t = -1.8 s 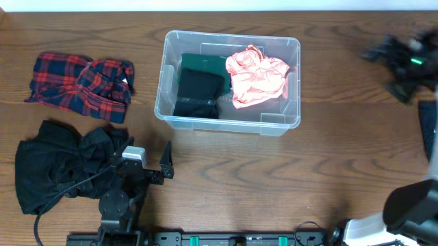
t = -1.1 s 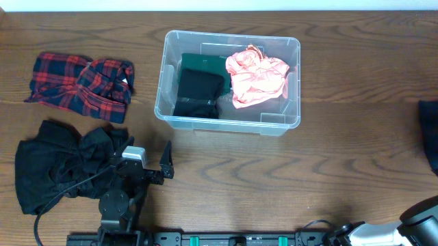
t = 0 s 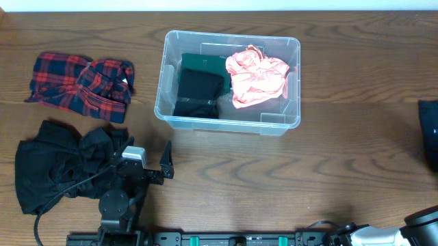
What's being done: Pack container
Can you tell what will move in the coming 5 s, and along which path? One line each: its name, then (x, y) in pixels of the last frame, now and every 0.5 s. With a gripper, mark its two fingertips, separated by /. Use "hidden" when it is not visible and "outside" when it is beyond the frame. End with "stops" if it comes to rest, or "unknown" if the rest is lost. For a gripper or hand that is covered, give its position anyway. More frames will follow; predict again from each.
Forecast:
dark navy folded garment: (433, 134) (433, 134) (433, 134) (421, 110) (396, 79) (361, 61) (295, 77) (254, 94) (253, 105) stops
robot's right gripper: outside outside outside (437, 128)/(437, 128) (433, 80)/(433, 80) (384, 48)/(384, 48) (316, 67)/(316, 67) (264, 84)/(264, 84) (266, 88)/(267, 90) (266, 71)/(275, 77) (331, 57)/(365, 68)

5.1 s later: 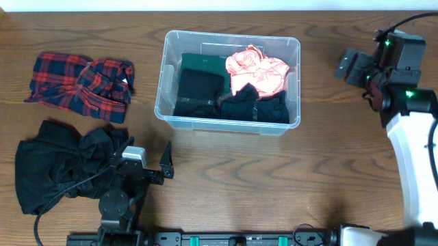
large black garment: (68, 166) (68, 166) (68, 166) (68, 166) (68, 166) (68, 166) (68, 166) (68, 166) (68, 166) (67, 168) (90, 149)
robot's left gripper: (138, 136)/(173, 144) (138, 136)/(173, 143) (123, 135)/(159, 137) (92, 151)/(135, 143) (114, 140)/(151, 136) (106, 136)/(141, 134) (108, 138)/(142, 135) (110, 147)/(142, 142) (103, 145)/(134, 140) (113, 152)/(115, 152) (99, 113)/(101, 112)
robot's right gripper: (343, 57)/(379, 69) (371, 85)/(400, 106) stops

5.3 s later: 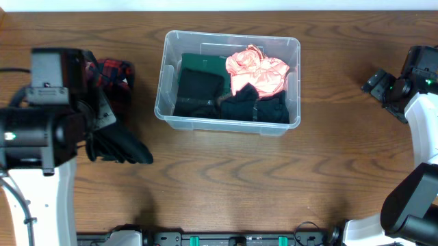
large black garment: (109, 133) (123, 88) (144, 78) (166, 74) (167, 89) (191, 89) (214, 89) (229, 92) (238, 94) (238, 92) (238, 86)
pink crumpled garment: (257, 77) (257, 77) (257, 77) (257, 77) (257, 77) (257, 77) (257, 77) (257, 77) (257, 77) (258, 75) (263, 69)
robot's left gripper: (94, 105)/(96, 104) (112, 58)/(114, 58) (124, 33)/(127, 33) (166, 52)/(168, 53) (173, 59)/(175, 60) (186, 57)/(188, 58) (224, 51)/(243, 63) (270, 35)/(291, 46) (224, 81)/(235, 86) (226, 95)/(235, 98) (246, 95)/(253, 96)

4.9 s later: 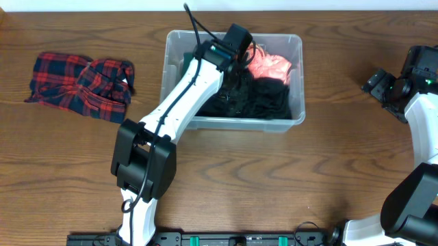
red plaid shirt: (81, 86) (81, 86) (81, 86) (81, 86) (81, 86) (81, 86) (81, 86) (81, 87) (79, 90) (101, 75) (140, 69)
robot's left gripper: (242, 95)/(250, 96) (246, 96)/(253, 96) (205, 69)/(221, 69) (121, 66)/(139, 63) (117, 79)/(137, 80) (116, 79)/(140, 84) (112, 83)/(135, 90) (114, 86)/(126, 90) (113, 95)/(114, 95) (92, 65)/(93, 65) (122, 61)/(123, 61)

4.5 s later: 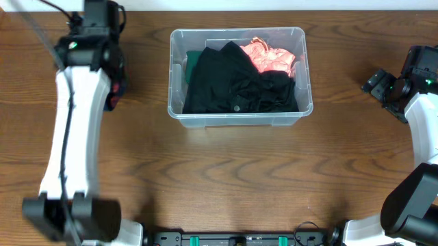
red plaid shirt: (101, 75) (140, 69) (179, 64) (206, 63) (209, 72) (213, 76) (224, 73) (228, 73) (232, 74) stops
robot's left gripper: (92, 65)/(93, 65) (122, 61)/(123, 61) (162, 43)/(163, 43) (201, 48)/(202, 48) (196, 60)/(197, 60) (200, 59)/(200, 59) (229, 53)/(230, 53) (264, 50)/(284, 51) (260, 62)/(280, 67) (226, 47)/(246, 53) (221, 64)/(241, 70)

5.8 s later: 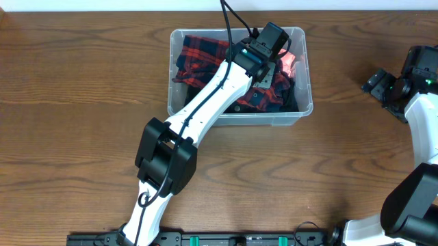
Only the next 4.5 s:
robot's left gripper: (251, 72)/(269, 76) (245, 67)/(264, 71) (214, 53)/(255, 63) (182, 83)/(223, 95) (123, 44)/(171, 45) (100, 71)/(145, 70) (120, 118)/(158, 120) (124, 134)/(159, 135) (120, 141)/(155, 140) (120, 141)/(155, 140)

